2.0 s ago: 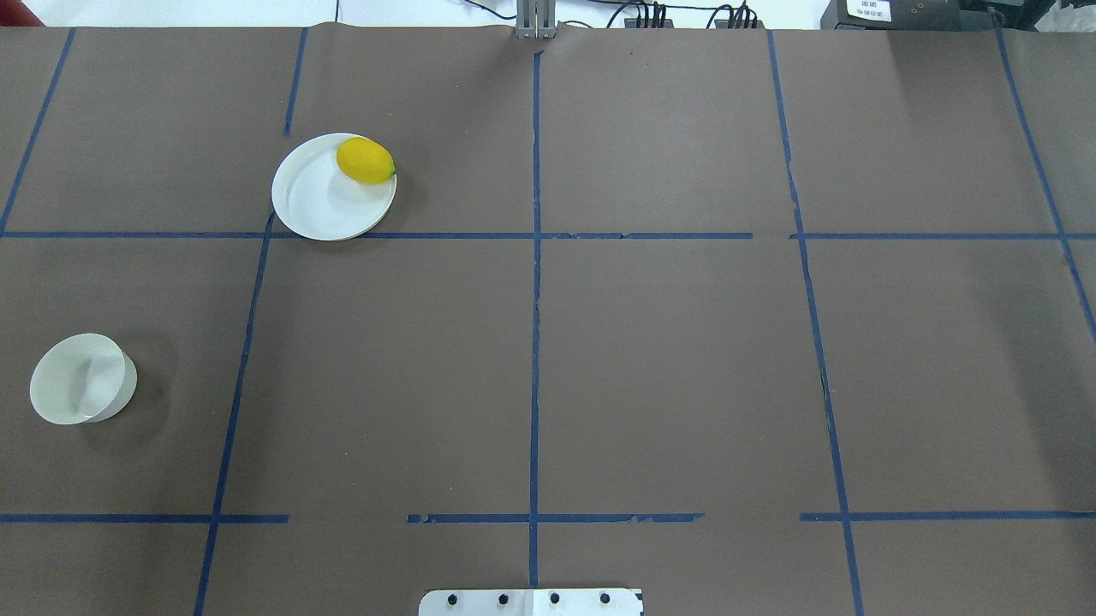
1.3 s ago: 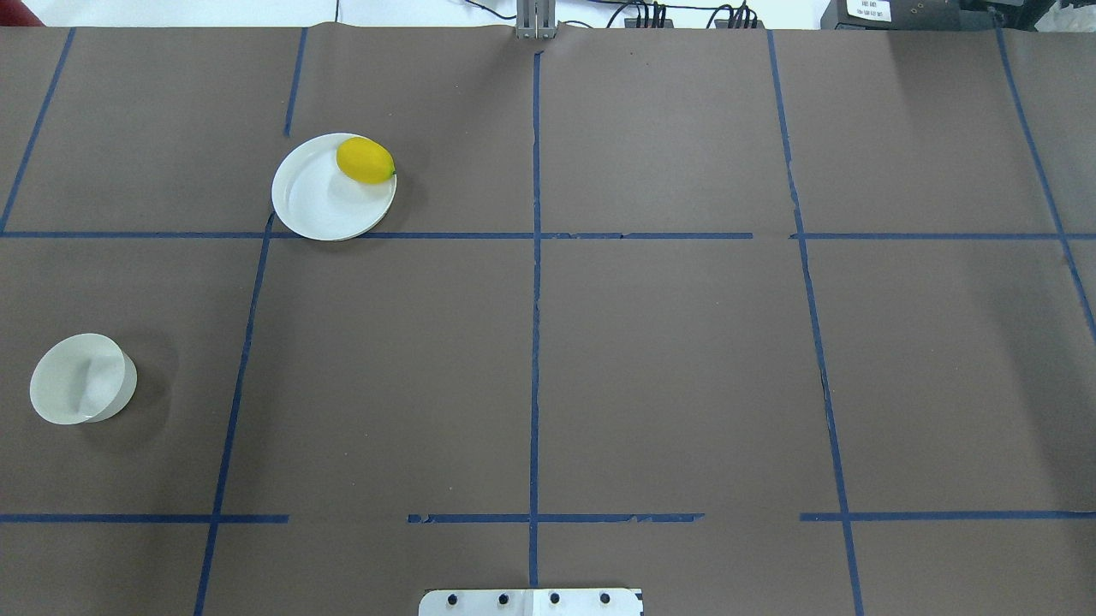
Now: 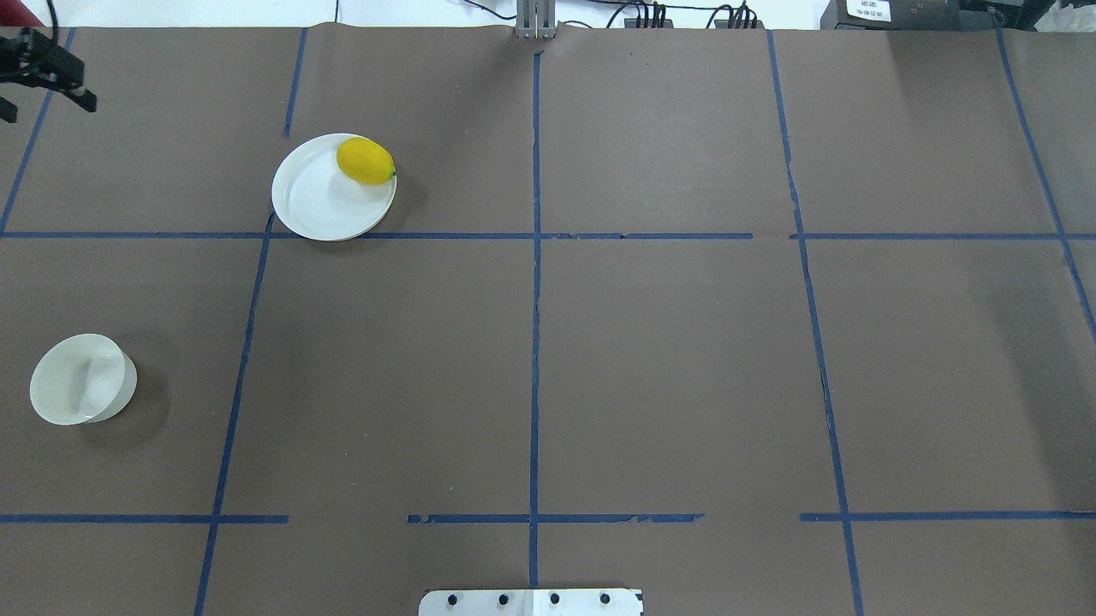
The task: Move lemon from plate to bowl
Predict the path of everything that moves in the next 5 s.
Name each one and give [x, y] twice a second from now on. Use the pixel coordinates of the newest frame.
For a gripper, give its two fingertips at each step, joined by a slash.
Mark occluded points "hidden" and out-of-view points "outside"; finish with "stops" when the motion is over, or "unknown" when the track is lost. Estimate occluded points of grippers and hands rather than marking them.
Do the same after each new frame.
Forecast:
yellow lemon: [365, 161] [365, 161] [365, 161] [365, 161] [365, 161] [365, 161] [365, 161] [357, 160] [317, 152] [216, 176] [124, 234]
robot's left gripper: [16, 114]/[89, 106] [169, 101]/[236, 75] [301, 117]/[354, 79] [342, 158]/[387, 120] [346, 187]/[390, 151] [341, 174]/[381, 135] [341, 183]/[380, 144] [347, 179]/[375, 151] [290, 157]/[324, 130] [178, 175]/[223, 160] [42, 247]/[94, 246]

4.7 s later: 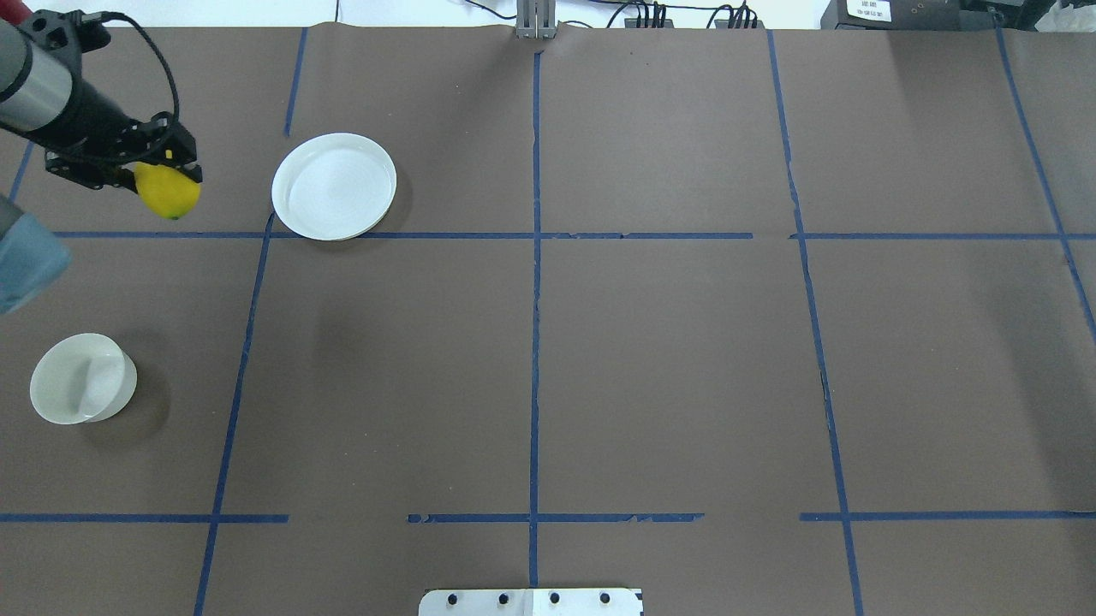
yellow lemon: [166, 188] [84, 278] [34, 345] [50, 362] [83, 375] stops
robot's left gripper: [112, 211]/[160, 204] [10, 278]/[63, 278] [20, 333]/[71, 334] [39, 351]/[87, 353] [29, 352]/[93, 354] [21, 345]/[88, 352] outside outside outside stops

